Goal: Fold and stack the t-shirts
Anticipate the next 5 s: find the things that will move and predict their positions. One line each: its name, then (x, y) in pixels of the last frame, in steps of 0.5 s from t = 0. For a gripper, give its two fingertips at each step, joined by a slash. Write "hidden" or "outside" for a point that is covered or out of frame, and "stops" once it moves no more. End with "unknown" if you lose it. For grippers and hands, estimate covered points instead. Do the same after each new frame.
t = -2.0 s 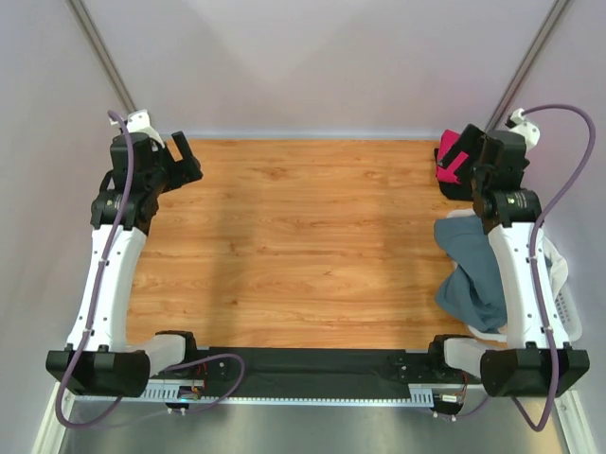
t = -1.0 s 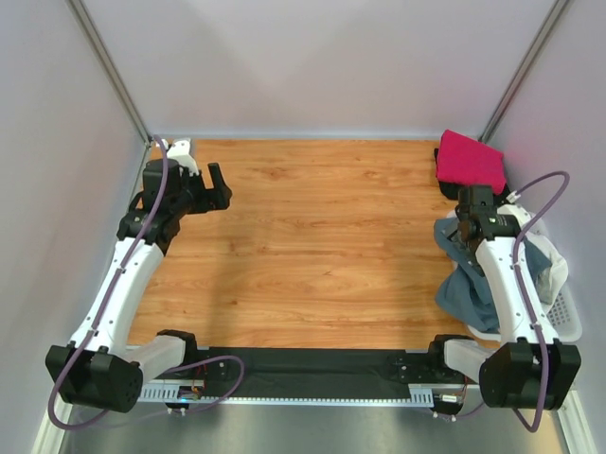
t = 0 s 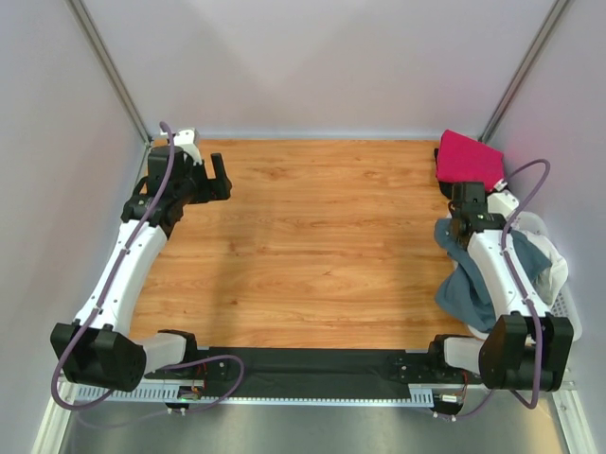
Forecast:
blue-grey t-shirt: (485, 272) (481, 261) (401, 206) (324, 200) (327, 208) (324, 209) stops
robot's left gripper: (198, 187)/(230, 184) (198, 186)/(230, 183) (202, 181)/(233, 179) (207, 179)/(238, 179) (216, 191)/(244, 192) (225, 193)/(253, 198) (280, 184)/(304, 197) (303, 196)/(321, 208) (301, 202)/(311, 210) (305, 195)/(305, 195) (282, 172)/(282, 172)
robot's right gripper: (463, 239)/(463, 239) (476, 175)/(476, 175) (365, 100)/(365, 100) (284, 142)/(284, 142) (276, 183)/(276, 183) (285, 196)/(312, 195) (367, 169)/(398, 177) (406, 182)/(433, 198) (406, 184)/(432, 200) (398, 184)/(424, 200) (387, 188)/(404, 199)

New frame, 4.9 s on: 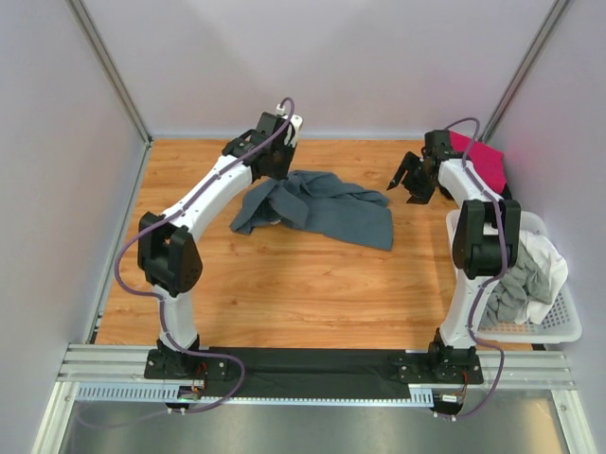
blue-grey t-shirt: (320, 207) (318, 207) (316, 207) (317, 201) (290, 195) (284, 197) (299, 248) (310, 254) (317, 255) stops
robot's left gripper: (284, 173)/(284, 173) (274, 175)/(274, 175) (264, 172)/(264, 172) (240, 145)/(240, 145) (171, 120)/(171, 120) (100, 103)/(100, 103) (212, 160)/(212, 160) (251, 141)/(251, 141) (261, 227)/(261, 227) (268, 267)/(277, 273) (249, 252)/(275, 262)
robot's right gripper: (388, 189)/(406, 201) (378, 190)/(393, 199) (385, 195)/(385, 196) (399, 143)/(399, 143) (433, 116)/(433, 116) (465, 142)/(465, 142) (419, 218)/(419, 218) (403, 191)/(403, 191) (399, 220)/(399, 220) (398, 229)/(398, 229) (399, 230)/(399, 230)

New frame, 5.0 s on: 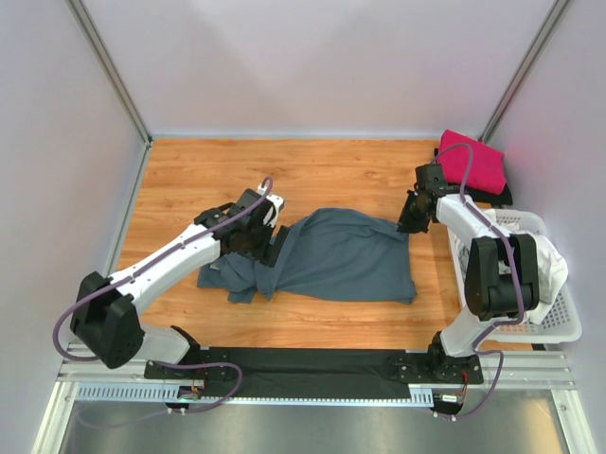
blue-grey t-shirt: (319, 258) (319, 258) (319, 258) (319, 258) (313, 257) (307, 257) (303, 266) stops
robot's left gripper: (249, 251)/(275, 261) (250, 279)/(273, 276) (250, 291)/(270, 279) (257, 297)/(271, 285) (265, 288)/(265, 288) (237, 233)/(237, 233) (214, 227)/(214, 227) stops
robot's right gripper: (399, 230)/(399, 230) (400, 231)/(400, 231) (399, 233)/(399, 233) (399, 225)/(399, 225) (401, 226)/(401, 226) (399, 226)/(399, 226) (397, 278)/(398, 278) (388, 270)/(412, 281) (391, 278)/(406, 287) (389, 279)/(399, 286) (387, 284)/(398, 292)

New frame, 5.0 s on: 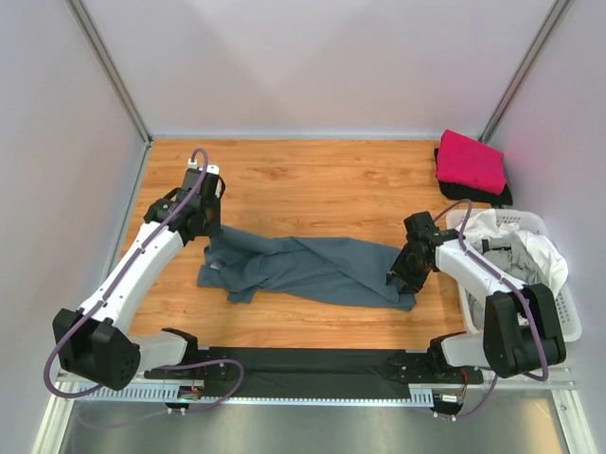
blue-grey t-shirt: (303, 268) (303, 268) (303, 268) (303, 268) (300, 264) (301, 219) (283, 165) (282, 146) (297, 207) (300, 231) (299, 235)
robot's left gripper: (211, 228)/(211, 228) (213, 228)/(213, 228) (214, 229)/(214, 229) (215, 227)/(215, 227) (215, 218)/(215, 218) (194, 123)/(194, 123) (176, 39)/(176, 39) (158, 30)/(158, 30) (191, 182)/(191, 182) (196, 220)/(196, 220) (200, 221)/(200, 221)
robot's right gripper: (387, 284)/(398, 291) (394, 290)/(397, 292) (396, 283)/(408, 291) (395, 280)/(403, 285) (400, 272)/(400, 272) (419, 165)/(419, 165) (432, 101)/(432, 101) (444, 90)/(444, 90) (402, 224)/(402, 224) (389, 270)/(390, 270) (382, 279)/(391, 284)

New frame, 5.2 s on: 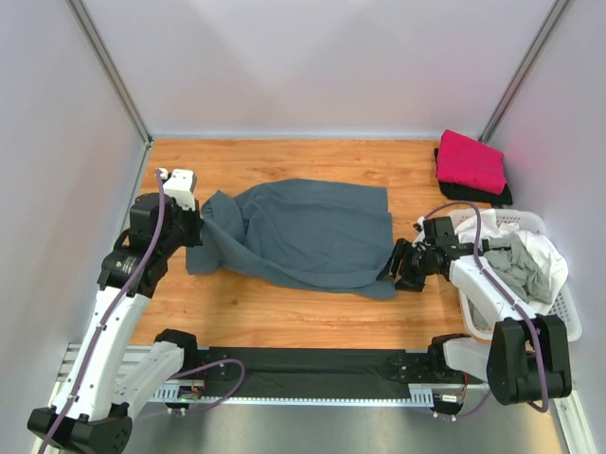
blue-grey t-shirt: (299, 236) (299, 236) (299, 236) (293, 225) (278, 191) (273, 175) (269, 160) (272, 164) (288, 205) (304, 247) (314, 268)
robot's left gripper: (202, 221)/(202, 221) (202, 221)/(202, 221) (204, 220)/(204, 220) (198, 210)/(198, 210) (168, 117)/(168, 117) (128, 30)/(128, 30) (140, 83)/(140, 83) (104, 49)/(104, 49) (28, 146)/(28, 146) (42, 130)/(42, 130) (213, 129)/(213, 129)
robot's right gripper: (377, 279)/(391, 286) (380, 279)/(394, 287) (381, 277)/(392, 283) (387, 271)/(387, 271) (407, 165)/(407, 165) (415, 109)/(415, 109) (410, 134)/(410, 134) (457, 81)/(457, 81) (491, 120)/(491, 120) (491, 133)/(491, 133) (417, 154)/(417, 154)

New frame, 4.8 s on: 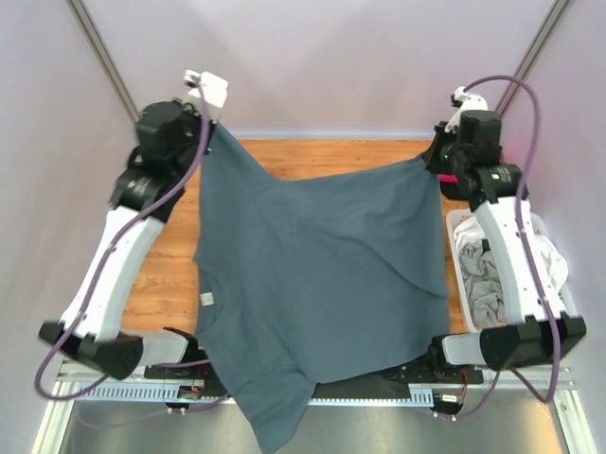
blue-grey t-shirt: (314, 276) (313, 250) (311, 223) (311, 207) (311, 209) (316, 212) (318, 220) stops
robot's left gripper: (201, 115)/(201, 115) (211, 114)/(211, 114) (224, 111)/(224, 111) (224, 110)/(224, 110) (229, 116)/(229, 116) (231, 141)/(231, 141) (245, 161)/(245, 161) (252, 187)/(252, 187) (254, 199)/(254, 199) (254, 202)/(254, 202) (245, 199)/(245, 199)
robot's right gripper: (426, 155)/(426, 155) (399, 144)/(399, 144) (406, 121)/(406, 121) (403, 122)/(403, 122) (407, 125)/(407, 125) (417, 127)/(417, 127) (418, 132)/(418, 132) (417, 145)/(417, 145) (421, 155)/(421, 155) (418, 168)/(418, 168) (418, 170)/(418, 170)

